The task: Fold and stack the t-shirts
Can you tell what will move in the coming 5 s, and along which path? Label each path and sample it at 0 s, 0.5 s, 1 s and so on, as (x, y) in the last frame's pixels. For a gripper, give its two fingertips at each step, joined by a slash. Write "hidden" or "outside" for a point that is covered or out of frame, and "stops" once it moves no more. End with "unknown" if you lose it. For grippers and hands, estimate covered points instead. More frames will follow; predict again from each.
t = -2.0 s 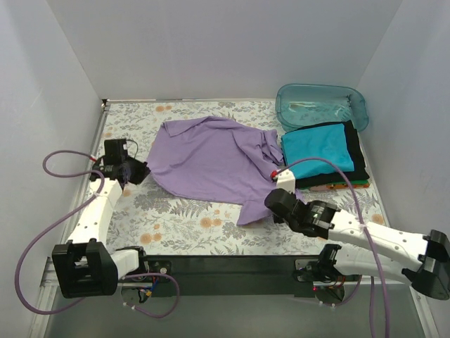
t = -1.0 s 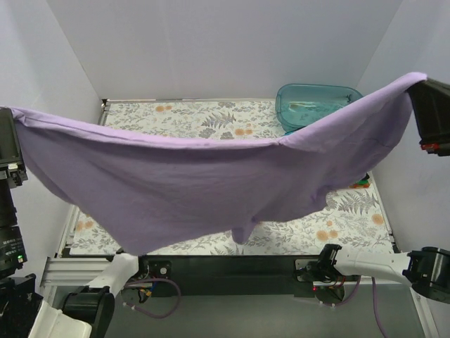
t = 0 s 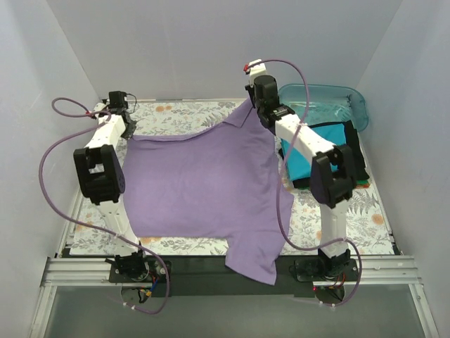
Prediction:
purple t-shirt: (214, 189) (214, 179) (213, 183) (212, 188) stops
robot's left gripper: (130, 135)/(130, 134) (131, 122)/(132, 121) (130, 144)/(131, 143) (124, 149)/(125, 148) (127, 154)/(128, 153) (125, 165)/(136, 147) (196, 156)/(216, 143) (231, 175)/(247, 167) (244, 169)/(250, 166) (246, 169)/(247, 169) (242, 172)/(243, 171)
robot's right gripper: (259, 92)/(259, 92) (257, 99)/(257, 99) (269, 118)/(269, 118) (276, 145)/(276, 145) (274, 157)/(274, 157) (269, 146)/(269, 146) (265, 141)/(265, 141) (265, 150)/(265, 150) (265, 152)/(265, 152) (267, 152)/(267, 152) (271, 165)/(271, 165)

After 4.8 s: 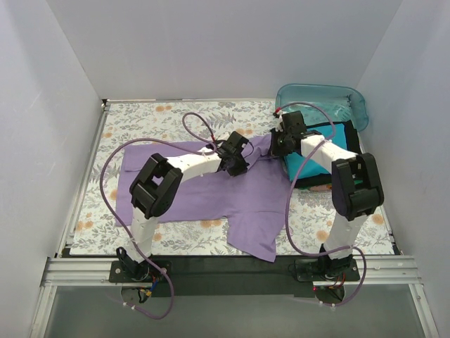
purple t-shirt: (212, 189) (212, 189) (212, 189) (212, 190) (212, 190) (210, 182) (207, 173) stops
robot's left gripper: (245, 171)/(245, 171) (240, 175)/(241, 175) (235, 181)/(236, 181) (225, 188)/(238, 181) (170, 170)/(187, 154) (132, 176)/(144, 159) (129, 157)/(139, 141) (125, 163)/(136, 145) (125, 213)/(132, 191) (125, 215)/(129, 195) (125, 201)/(125, 200)
robot's right gripper: (269, 153)/(269, 153) (272, 168)/(272, 168) (275, 178)/(275, 178) (265, 183)/(284, 182) (250, 159)/(270, 155) (243, 153)/(261, 150) (239, 138)/(257, 136) (242, 142)/(261, 138) (245, 197)/(266, 188) (245, 228)/(263, 215) (243, 239)/(260, 223)

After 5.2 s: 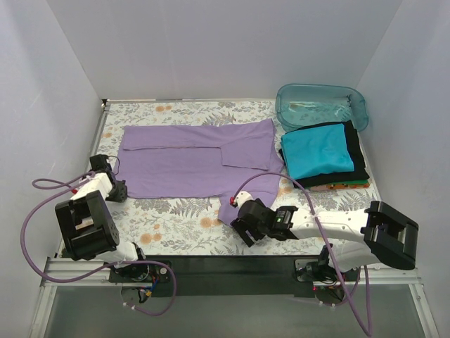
purple t-shirt: (206, 170) (206, 168) (204, 165) (199, 161) (197, 159) (197, 158) (200, 153) (201, 149) stops
robot's left gripper: (125, 198)/(125, 197) (127, 195)/(127, 194) (127, 185)/(127, 184) (124, 171)/(124, 170) (125, 196)/(128, 183) (127, 186)/(127, 185) (127, 183)/(127, 182) (130, 160)/(130, 159) (128, 151)/(128, 150) (123, 147)/(128, 125) (153, 154)/(165, 135)
robot's right gripper: (245, 237)/(260, 222) (253, 222)/(253, 222) (253, 194)/(253, 194) (251, 159)/(251, 159) (250, 161)/(250, 161) (250, 163)/(250, 163) (255, 149)/(255, 149) (256, 131)/(256, 131) (258, 123)/(258, 123) (250, 115)/(267, 107) (237, 138)/(255, 133)

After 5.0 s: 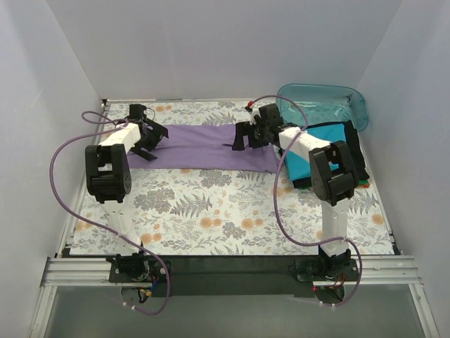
purple t-shirt: (200, 147) (202, 143) (197, 142) (194, 150) (197, 160) (205, 172) (212, 185) (213, 185) (214, 184) (225, 171) (231, 164)
robot's left gripper: (156, 157)/(167, 138) (149, 143)/(160, 125) (128, 145)/(137, 125) (121, 148)/(128, 127) (133, 210)/(139, 186) (180, 223)/(197, 204) (218, 252)/(245, 249) (179, 222)/(206, 214) (171, 221)/(195, 208) (185, 220)/(207, 206) (193, 225)/(205, 219)
robot's right gripper: (233, 148)/(249, 145) (229, 143)/(245, 141) (228, 143)/(243, 140) (228, 154)/(245, 150) (230, 152)/(246, 147) (216, 125)/(229, 121) (215, 126)/(228, 123) (229, 121)/(247, 116) (219, 172)/(236, 165) (232, 146)/(248, 141) (232, 151)/(249, 142)

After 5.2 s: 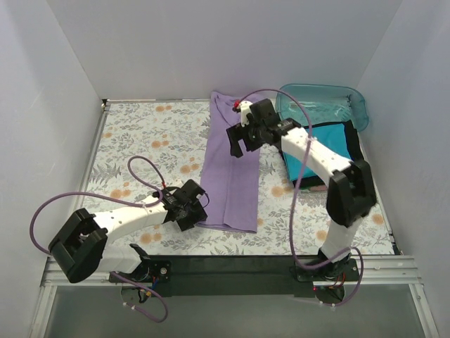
purple t-shirt: (233, 162) (233, 162) (233, 163) (230, 181) (231, 170) (231, 160) (231, 153) (231, 151) (231, 151) (231, 149) (232, 146)
robot's left gripper: (194, 225)/(204, 219) (204, 222)/(205, 221) (204, 227)/(205, 226) (200, 249)/(201, 248) (206, 217)/(207, 216) (207, 167)/(208, 166) (206, 151)/(207, 150) (196, 153)/(216, 140) (175, 198)/(194, 182) (173, 195)/(191, 180) (186, 197)/(203, 183)
robot's right gripper: (232, 153)/(249, 143) (248, 227)/(268, 219) (254, 230)/(259, 228) (255, 253)/(255, 253) (254, 215)/(254, 215) (253, 168)/(253, 168) (255, 154)/(255, 154) (244, 155)/(263, 152) (225, 169)/(242, 164) (223, 145)/(241, 142) (238, 144)/(256, 144)

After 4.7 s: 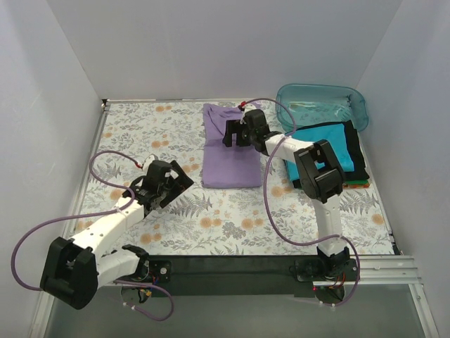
purple t-shirt: (232, 146) (232, 146) (232, 146) (232, 162) (231, 191) (230, 181) (231, 170) (231, 164) stops
robot's left gripper: (174, 196)/(192, 181) (188, 196)/(205, 182) (207, 183)/(208, 182) (208, 202)/(209, 201) (208, 230)/(208, 229) (212, 192)/(213, 192) (206, 160)/(207, 159) (199, 151)/(200, 150) (184, 154)/(199, 136) (187, 179)/(204, 163) (169, 200)/(186, 182)
robot's right gripper: (224, 140)/(242, 138) (241, 150)/(259, 150) (252, 184)/(260, 185) (261, 200)/(261, 200) (266, 224)/(266, 224) (264, 186)/(264, 186) (259, 143)/(259, 143) (248, 132)/(248, 132) (240, 140)/(257, 138) (245, 158)/(262, 154) (246, 163)/(249, 161)

